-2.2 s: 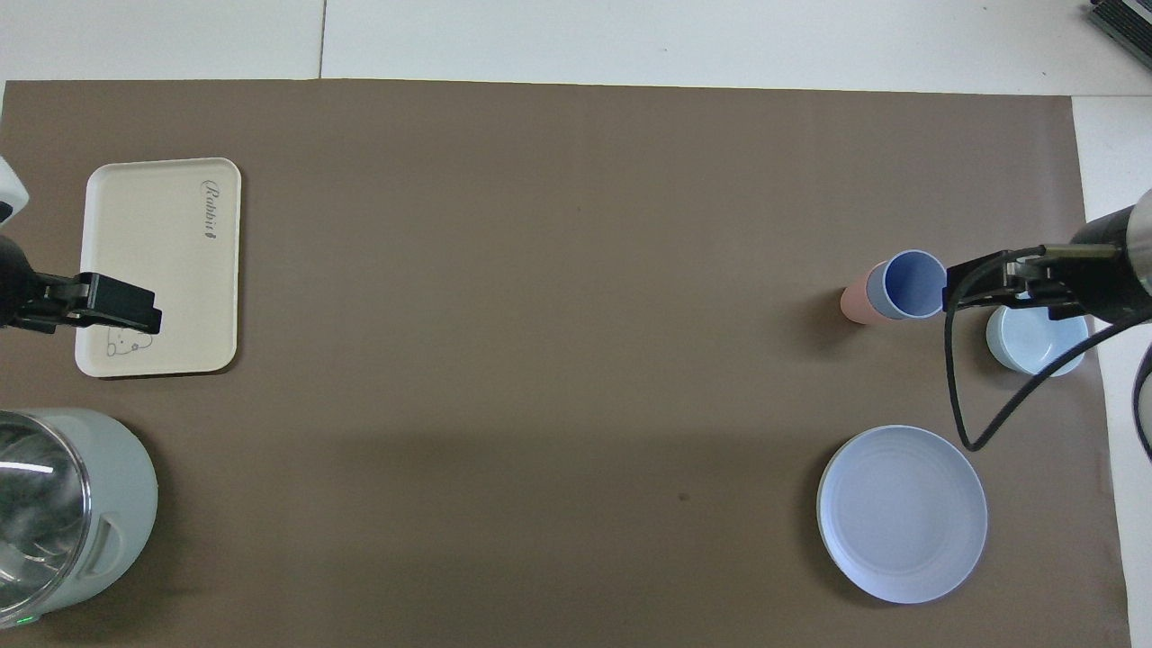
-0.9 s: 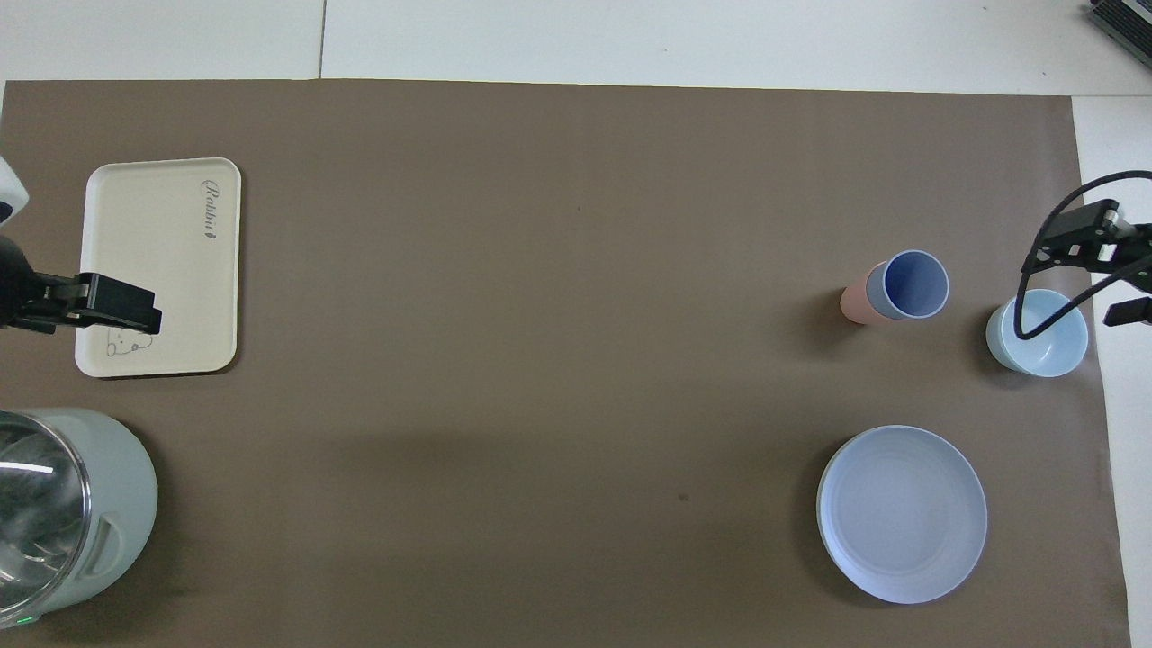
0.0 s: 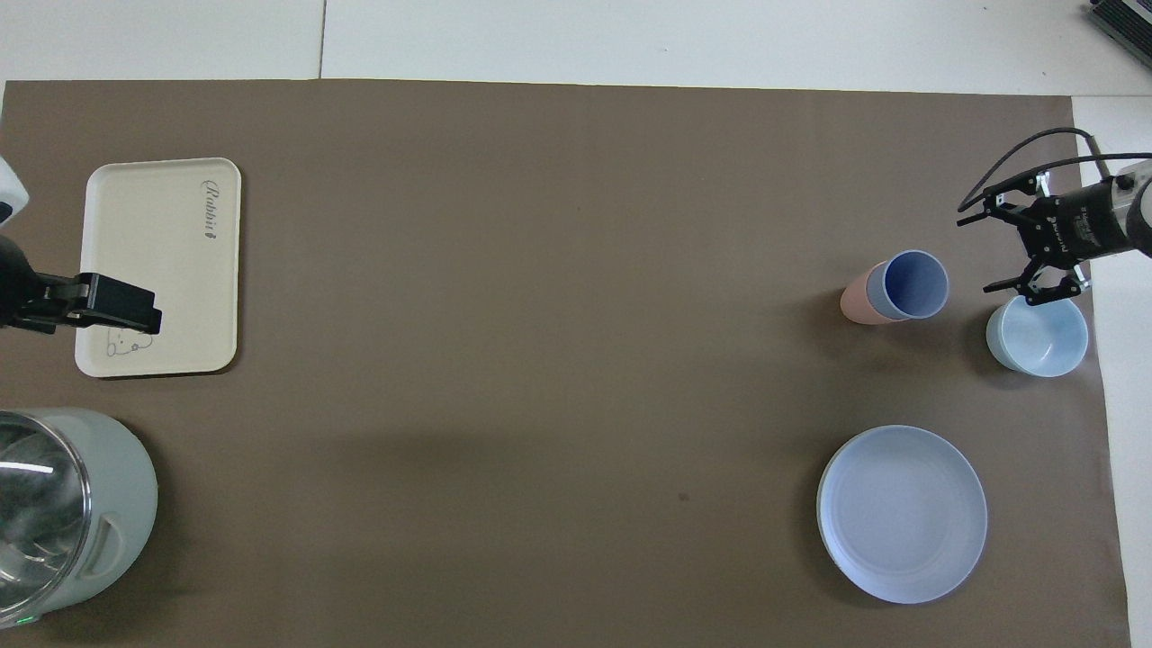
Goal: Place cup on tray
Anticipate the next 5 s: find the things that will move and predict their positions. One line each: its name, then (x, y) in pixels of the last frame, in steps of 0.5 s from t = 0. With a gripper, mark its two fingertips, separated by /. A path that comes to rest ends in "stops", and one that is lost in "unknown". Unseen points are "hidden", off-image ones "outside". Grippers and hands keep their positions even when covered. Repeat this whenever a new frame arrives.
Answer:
blue cup: (898, 288) (898, 288) (898, 288) (897, 292) (878, 291) (818, 281) (742, 275) (665, 272) (600, 271) (588, 275) (580, 272)
pink cup: (880, 295) (880, 295) (880, 295) (879, 298) (862, 296) (809, 287) (738, 282) (665, 278) (604, 276) (593, 279) (589, 277)
robot's left gripper: (149, 321)/(50, 322) (149, 321)/(50, 322) (149, 321)/(50, 322) (149, 321)/(50, 322) (149, 321)/(50, 322) (149, 321)/(50, 322) (173, 322)/(75, 321) (400, 296)/(311, 327) (510, 282)/(440, 318) (574, 263)/(521, 295) (551, 285)/(547, 287)
robot's right gripper: (985, 285)/(961, 225) (937, 308)/(914, 252) (907, 323)/(885, 268) (885, 332)/(864, 276) (865, 326)/(848, 277) (805, 320)/(788, 268) (764, 327)/(745, 269) (638, 316)/(633, 256) (618, 318)/(616, 258) (599, 325)/(596, 264) (599, 322)/(597, 261)

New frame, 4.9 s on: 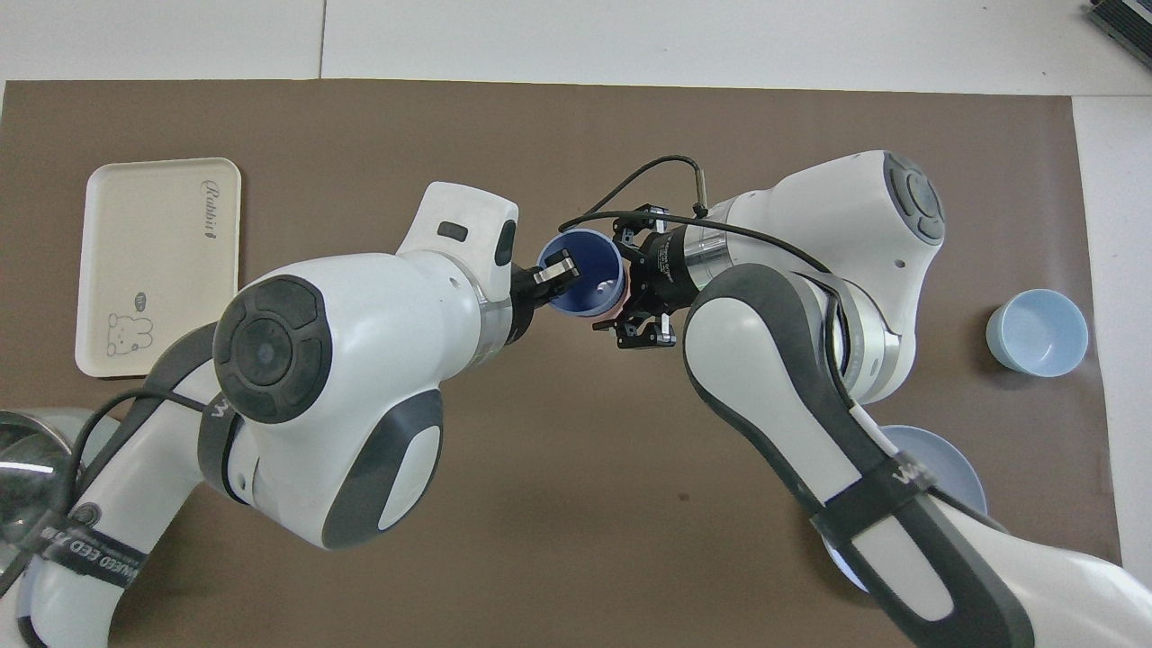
blue cup: (581, 274) (552, 256) (423, 232) (245, 237) (146, 258) (147, 269) (147, 279) stops
pink cup: (589, 277) (600, 276) (671, 270) (791, 276) (871, 285) (880, 283) (889, 280) stops
robot's left gripper: (558, 281)/(547, 288) (530, 276)/(525, 279) (403, 232)/(398, 235) (187, 249)/(183, 251) (99, 268)/(95, 269) (117, 279)/(107, 281) (131, 257)/(69, 266) (182, 265)/(100, 255) (267, 303)/(181, 297) (204, 312)/(104, 307) (180, 317)/(81, 311)
robot's right gripper: (599, 322)/(597, 261) (599, 323)/(597, 262) (668, 304)/(666, 245) (803, 305)/(799, 250) (879, 320)/(873, 267) (882, 312)/(875, 262) (888, 313)/(880, 254) (928, 320)/(910, 261) (994, 313)/(941, 272) (1008, 298)/(941, 267) (995, 306)/(911, 283)

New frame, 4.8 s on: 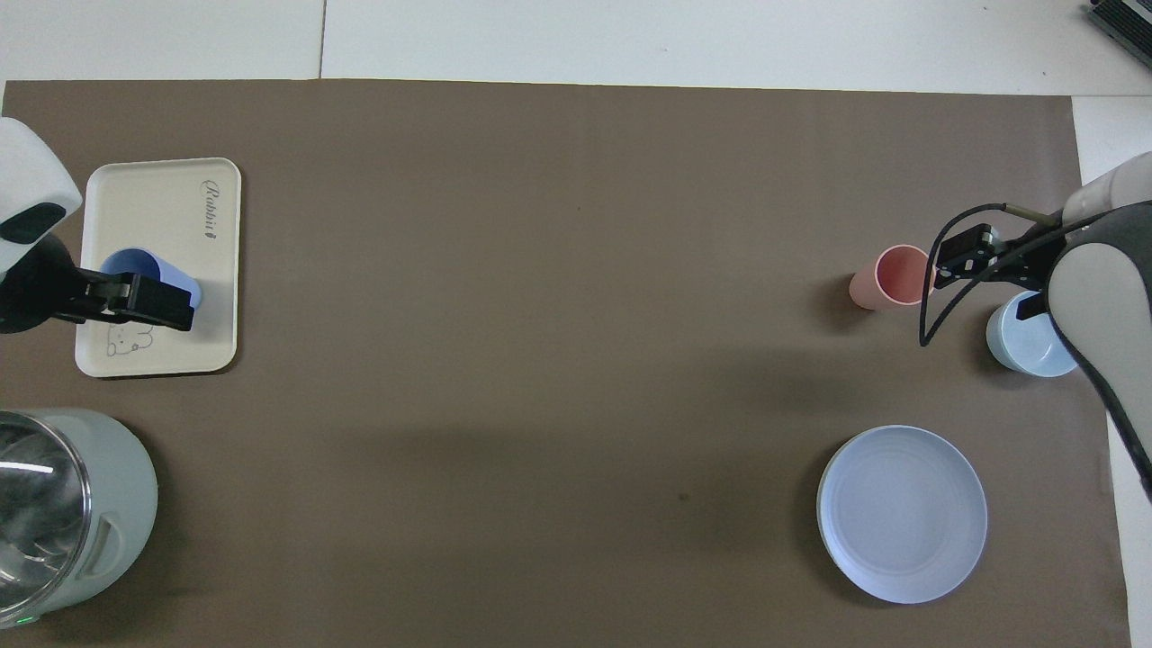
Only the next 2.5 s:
robot's right gripper: (1016, 309)/(939, 280) (959, 305)/(869, 291) (995, 297)/(897, 286) (1022, 294)/(922, 291) (1048, 293)/(948, 286) (1055, 312)/(954, 306)

